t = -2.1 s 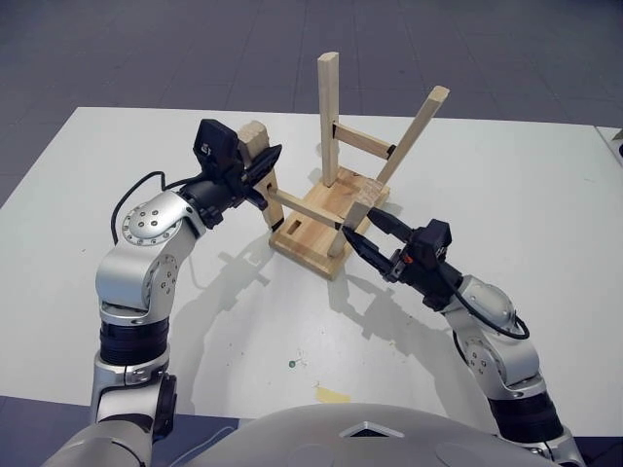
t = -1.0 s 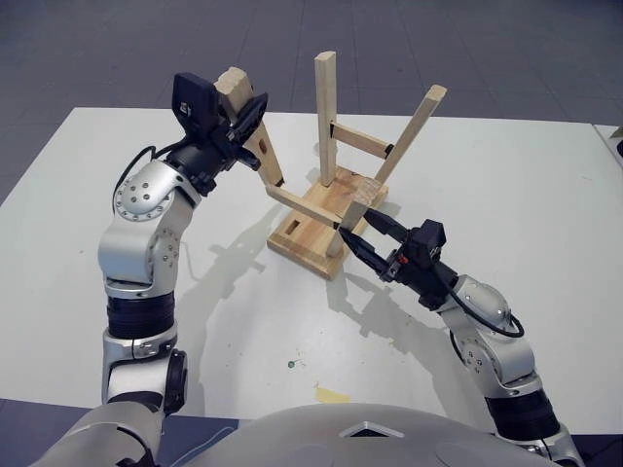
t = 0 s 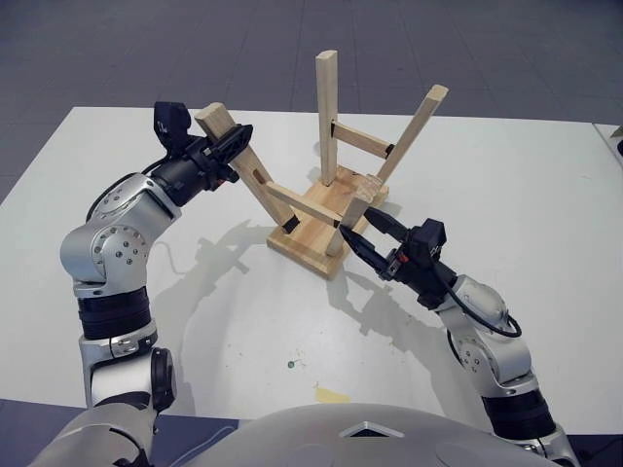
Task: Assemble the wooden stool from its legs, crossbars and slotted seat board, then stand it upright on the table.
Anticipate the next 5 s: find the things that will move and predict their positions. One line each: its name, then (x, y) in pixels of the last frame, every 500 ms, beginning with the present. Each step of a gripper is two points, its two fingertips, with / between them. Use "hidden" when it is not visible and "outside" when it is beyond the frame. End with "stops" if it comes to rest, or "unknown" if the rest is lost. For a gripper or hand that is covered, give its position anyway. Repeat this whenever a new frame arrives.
wooden stool leg: (250, 170) (255, 170) (260, 173) (265, 175) (274, 178) (283, 180) (284, 181) (283, 183) stops
wooden stool with slotted seat: (347, 183) (347, 183) (347, 183) (347, 183) (352, 186) (357, 189) (358, 190) (356, 191) stops
left gripper: (227, 124)/(252, 125) (234, 125)/(261, 128) (242, 129)/(270, 135) (251, 130)/(275, 138) (264, 126)/(289, 136) (276, 122)/(303, 135) outside (307, 63)/(365, 85) (289, 58)/(349, 77) (266, 52)/(329, 67) (250, 49)/(311, 54)
right gripper: (339, 225)/(364, 208) (340, 226)/(365, 209) (338, 228)/(363, 210) (337, 230)/(362, 211) (359, 186)/(384, 173) (382, 143)/(405, 134) (386, 138)/(409, 132) (383, 140)/(410, 136) (369, 125)/(401, 120) (351, 107)/(389, 100) (373, 98)/(413, 99)

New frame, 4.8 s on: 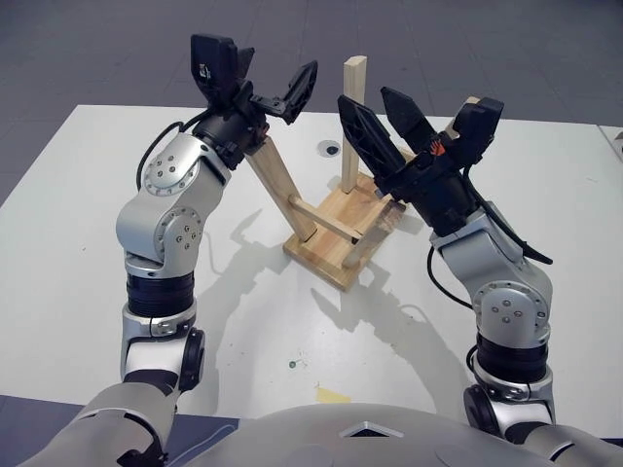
wooden stool leg: (282, 186) (281, 187) (253, 162) (250, 162) (243, 160) (235, 158) (236, 155) (238, 155) (248, 151) (271, 144) (285, 145)
wooden stool with slotted seat: (357, 195) (356, 195) (335, 190) (331, 190) (323, 193) (313, 196) (301, 199) (299, 200) (305, 201) (321, 200) (333, 204)
left gripper: (253, 49)/(316, 61) (160, 16)/(214, 0) (163, 61)/(216, 49) (138, 72)/(193, 60) (119, 103)/(176, 95) (111, 137)/(169, 137) (121, 134)/(178, 134) (128, 136)/(185, 136) (141, 158)/(189, 170) (174, 189)/(205, 221) (241, 221)/(255, 267)
right gripper: (341, 96)/(383, 88) (375, 233)/(410, 210) (325, 273)/(354, 245) (358, 225)/(384, 202) (364, 237)/(388, 211) (363, 266)/(387, 235) (347, 274)/(369, 239) (337, 267)/(359, 243) (342, 262)/(360, 247) (355, 259)/(370, 249) (369, 264)/(382, 254)

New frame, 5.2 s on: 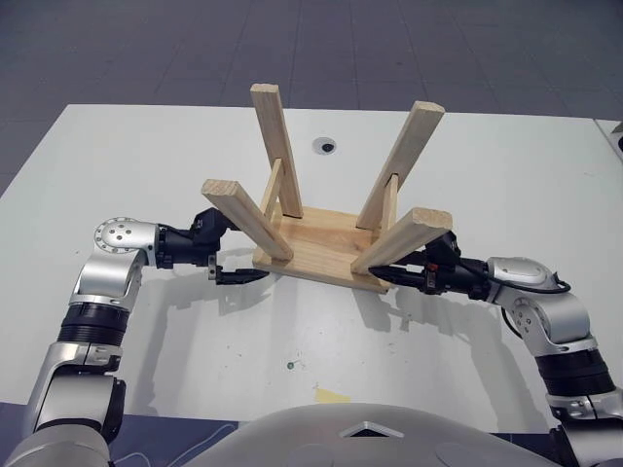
wooden stool leg: (278, 151) (280, 151) (273, 153) (265, 156) (248, 165) (230, 177) (230, 177) (236, 180) (252, 197) (263, 218) (268, 225)
wooden stool with slotted seat: (328, 208) (330, 208) (327, 195) (325, 183) (302, 160) (270, 136) (270, 136) (278, 140) (299, 165) (314, 198) (322, 201)
left gripper: (259, 228)/(270, 273) (277, 239)/(289, 263) (276, 225)/(287, 244) (274, 210)/(285, 225) (264, 186)/(274, 194) (246, 166)/(268, 178) (246, 170)/(281, 191) (260, 173)/(283, 188) (267, 196)/(281, 211) (265, 224)/(273, 244) (264, 217)/(272, 236)
right gripper: (368, 270)/(381, 258) (367, 270)/(381, 258) (377, 228)/(390, 222) (387, 187)/(399, 186) (394, 162)/(406, 164) (395, 166)/(406, 168) (389, 175)/(401, 177) (383, 180)/(395, 183) (385, 209)/(398, 202) (385, 253)/(400, 231) (378, 250)/(396, 231)

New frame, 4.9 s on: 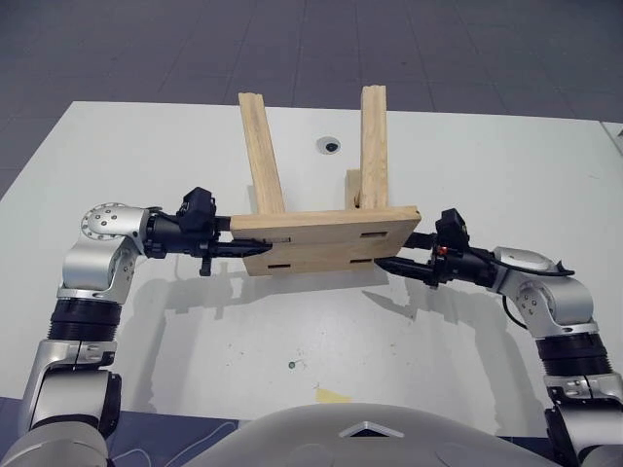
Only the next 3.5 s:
wooden stool leg: (267, 224) (274, 228) (281, 167) (274, 147) (272, 139) stops
wooden stool with slotted seat: (320, 204) (327, 187) (341, 113) (296, 98) (279, 92) stops
left gripper: (265, 225)/(273, 246) (260, 187)/(270, 196) (272, 70)/(283, 59) (240, 64)/(246, 45) (207, 76)/(223, 56) (174, 101)/(210, 83) (157, 111)/(211, 100) (163, 101)/(227, 100)
right gripper: (374, 261)/(391, 239) (396, 206)/(414, 198) (446, 87)/(451, 101) (476, 69)/(474, 94) (479, 76)/(486, 103) (464, 100)/(489, 123) (448, 121)/(493, 133) (434, 134)/(494, 131)

